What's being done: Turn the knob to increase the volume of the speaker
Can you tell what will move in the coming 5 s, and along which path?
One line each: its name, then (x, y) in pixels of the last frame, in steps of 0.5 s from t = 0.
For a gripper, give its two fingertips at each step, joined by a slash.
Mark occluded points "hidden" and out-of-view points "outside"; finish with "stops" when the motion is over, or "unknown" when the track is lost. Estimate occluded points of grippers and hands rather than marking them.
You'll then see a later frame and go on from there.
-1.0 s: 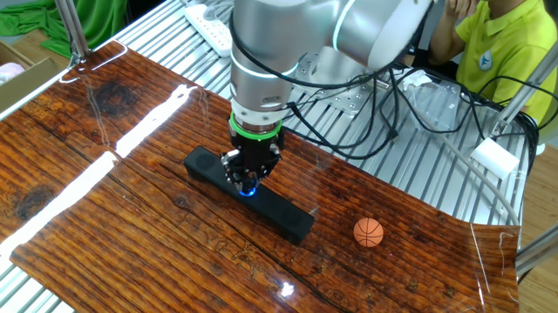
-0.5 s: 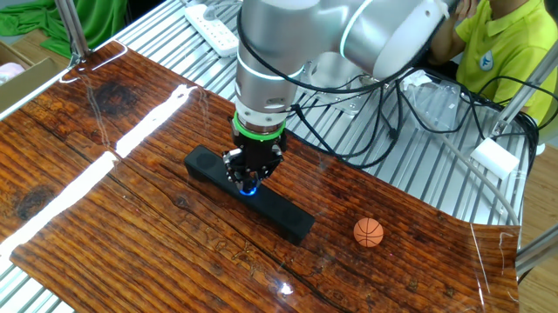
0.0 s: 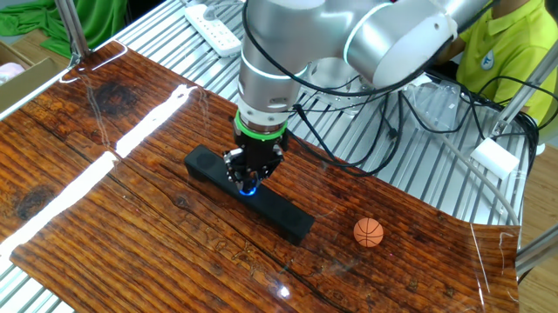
gripper: (243, 184)/(253, 182) (243, 185)/(253, 182) (243, 186)/(253, 183) (242, 185)/(257, 181) (237, 187)/(262, 178) (238, 188)/(261, 177) (243, 189)/(258, 180) (245, 188)/(258, 178) (246, 187)/(258, 177) (248, 186)/(259, 172) (254, 183)/(259, 162)

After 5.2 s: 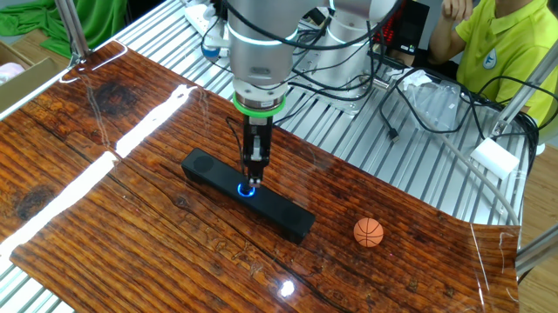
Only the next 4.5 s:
gripper: (257, 182)/(258, 161) (259, 187)/(252, 173) (264, 181)/(252, 170) (266, 177)/(251, 168) (267, 169)/(251, 160) (268, 165)/(252, 157) (268, 163)/(253, 156) (261, 160)/(260, 160) stops

